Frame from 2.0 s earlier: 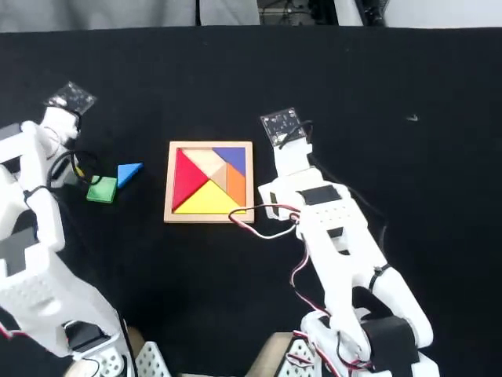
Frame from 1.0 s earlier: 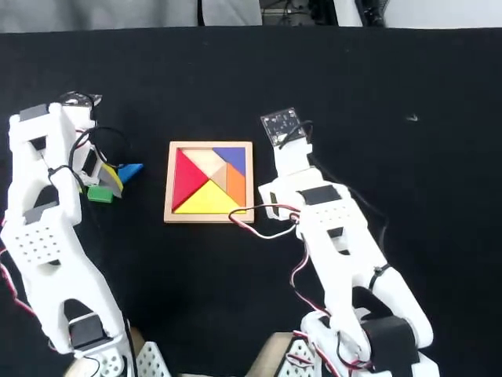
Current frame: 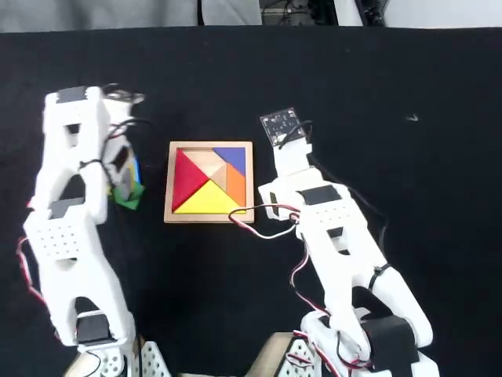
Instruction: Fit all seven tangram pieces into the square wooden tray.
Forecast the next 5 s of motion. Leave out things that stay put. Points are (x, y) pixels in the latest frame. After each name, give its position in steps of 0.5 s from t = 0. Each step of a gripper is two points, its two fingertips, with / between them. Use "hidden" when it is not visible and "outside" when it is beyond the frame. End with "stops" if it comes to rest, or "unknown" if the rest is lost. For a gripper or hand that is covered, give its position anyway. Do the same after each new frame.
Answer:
green square piece: (129, 194) (141, 196) (136, 194) (121, 190) (125, 184) (165, 165) (196, 158) (206, 162) stops
left gripper: (111, 195)/(129, 198) (133, 194)/(151, 199) (130, 191)/(148, 195) (111, 188)/(129, 188) (116, 181)/(133, 184) (157, 160)/(175, 168) (188, 152)/(205, 163) (198, 155)/(214, 168) (202, 158)/(218, 172) (197, 156)/(218, 170) (192, 154)/(219, 168)
right gripper: (281, 188)/(291, 185) (281, 188)/(291, 185) (281, 188)/(291, 185) (281, 188)/(291, 185) (281, 188)/(291, 185) (300, 186)/(310, 183) (315, 183)/(326, 182) (321, 181)/(331, 181) stops

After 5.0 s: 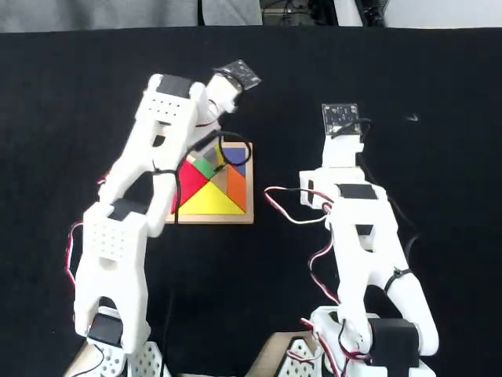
small blue triangle piece: hidden (129, 170) (129, 170) (133, 183) (136, 190) (136, 190) (136, 190) (129, 202) (132, 220) stops
left gripper: (192, 154)/(219, 168) (104, 137)/(132, 150) (96, 143)/(120, 152) (94, 175)/(120, 183) (90, 191)/(114, 198) (131, 167)/(150, 175) (127, 169)/(146, 177) (109, 187)/(127, 195) (95, 200)/(117, 210) (112, 211)/(155, 228) (120, 218)/(156, 237)
right gripper: (323, 181)/(333, 181) (323, 181)/(333, 181) (320, 181)/(330, 181) (320, 181)/(330, 181) (320, 181)/(330, 181) (320, 181)/(330, 181) (318, 181)/(328, 181) (311, 183)/(321, 181) stops

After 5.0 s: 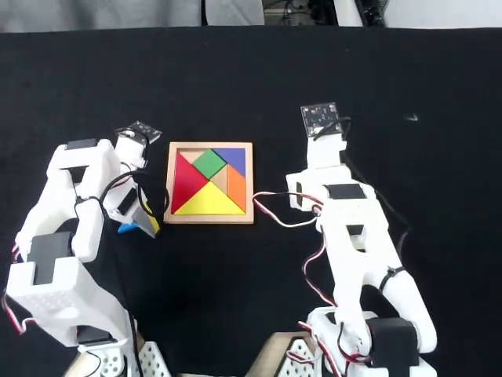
small blue triangle piece: (132, 220) (129, 221) (130, 220) (131, 220) (133, 213) (192, 142) (193, 145) (194, 149) (195, 153) stops
left gripper: (120, 218)/(156, 237) (121, 218)/(144, 232) (121, 218)/(145, 231) (122, 217)/(146, 229) (126, 198)/(151, 211) (163, 153)/(177, 169) (181, 138)/(190, 155) (182, 141)/(190, 156) (179, 139)/(188, 152) (166, 119)/(180, 131) (131, 157)/(145, 164)
right gripper: (310, 183)/(320, 181) (310, 183)/(320, 181) (310, 183)/(320, 181) (310, 183)/(320, 181) (310, 183)/(320, 181) (314, 181)/(324, 180) (317, 179)/(327, 178) (317, 178)/(327, 177) (318, 177)/(328, 176) (318, 177)/(328, 176) (294, 174)/(304, 172)

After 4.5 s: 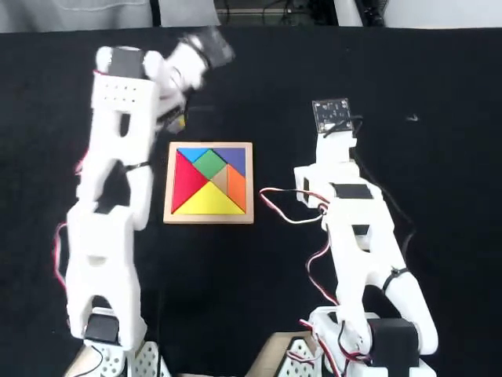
left gripper: (166, 119)/(180, 131) (131, 157)/(145, 164) (97, 195)/(110, 198) (86, 206)/(100, 207) (76, 177)/(90, 177) (38, 107)/(49, 104) (59, 133)/(69, 131) (80, 160)/(89, 158) (98, 187)/(107, 186) (105, 217)/(116, 217) (112, 247)/(125, 248)
right gripper: (318, 177)/(328, 176) (294, 174)/(304, 172) (270, 170)/(279, 167) (251, 173)/(260, 170) (294, 134)/(304, 131) (323, 104)/(335, 102) (327, 127)/(338, 125) (331, 150)/(342, 149) (333, 176)/(343, 174) (328, 210)/(338, 209) (323, 245)/(333, 243)

